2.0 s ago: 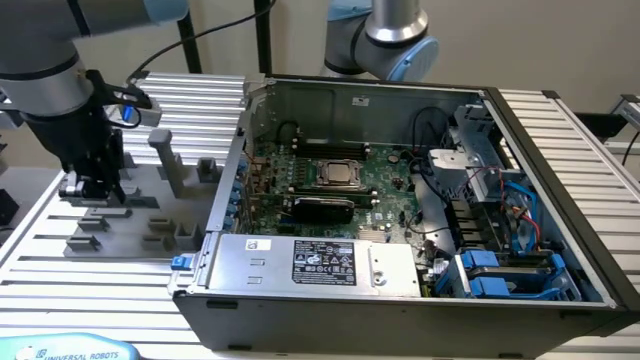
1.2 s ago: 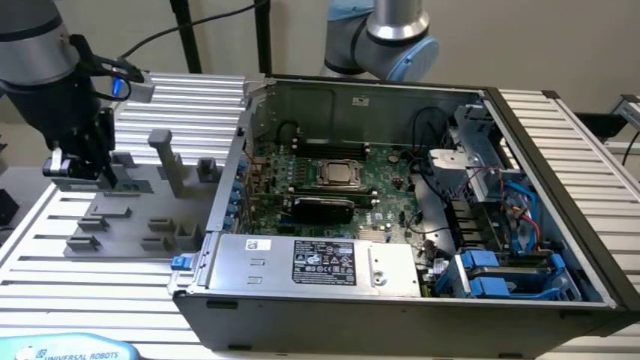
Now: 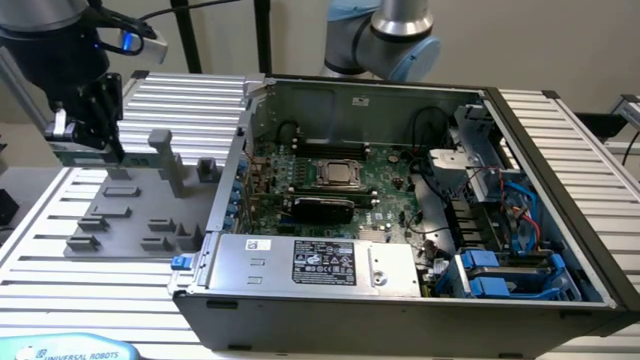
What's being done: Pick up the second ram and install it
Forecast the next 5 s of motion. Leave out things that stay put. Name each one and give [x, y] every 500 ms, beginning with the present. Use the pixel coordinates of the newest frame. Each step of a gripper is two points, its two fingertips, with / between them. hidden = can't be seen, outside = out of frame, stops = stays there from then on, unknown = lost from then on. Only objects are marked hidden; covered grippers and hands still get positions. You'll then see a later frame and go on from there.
green RAM stick: [109, 159] [122, 149] [135, 140] [151, 130] [167, 122] [186, 122] [205, 121] [224, 121] [243, 122] [262, 124] [280, 125]
gripper: [116, 158]/[115, 159] [129, 147]/[128, 149] [143, 137]/[142, 139] [158, 127]/[157, 129] [175, 119]/[174, 121] [194, 118]/[194, 120] [213, 118]/[213, 120] [232, 119]/[232, 121] [251, 119]/[251, 121] [270, 120]/[270, 122] [289, 123]/[289, 125]

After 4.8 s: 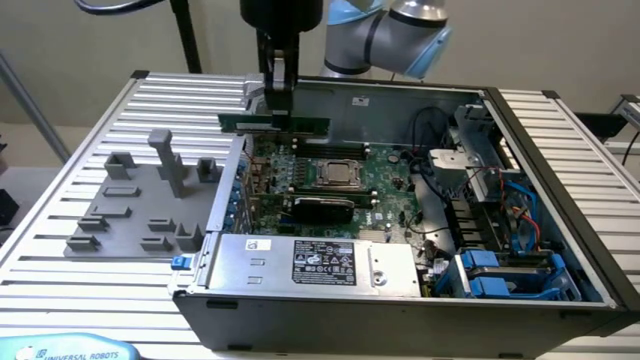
green RAM stick: [274, 125] [289, 126] [305, 127] [320, 129] [330, 129] [333, 132] [336, 135] [337, 138] [337, 141] stops
gripper: [282, 122]/[282, 123] [300, 125]/[300, 127] [317, 127]/[317, 129] [329, 127]/[329, 129] [336, 127]/[336, 128] [340, 129]/[340, 130] [342, 133]/[342, 134] [343, 137]/[343, 139] [343, 140]/[343, 141] stops

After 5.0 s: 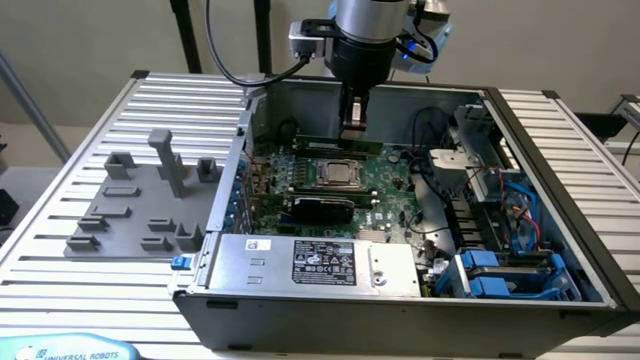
green RAM stick: [338, 145] [338, 145] [338, 145] [338, 148] [338, 152] [338, 156] [338, 161] [337, 166] [336, 172] [335, 177] [334, 182]
gripper: [344, 143]/[344, 144] [344, 143]/[344, 144] [344, 143]/[344, 144] [344, 145]/[344, 147] [344, 150]/[344, 151] [343, 154]/[343, 155] [342, 158]/[342, 160] [342, 163]/[342, 165] [341, 168]/[341, 170] [341, 174]/[341, 176] [340, 178]/[340, 180]

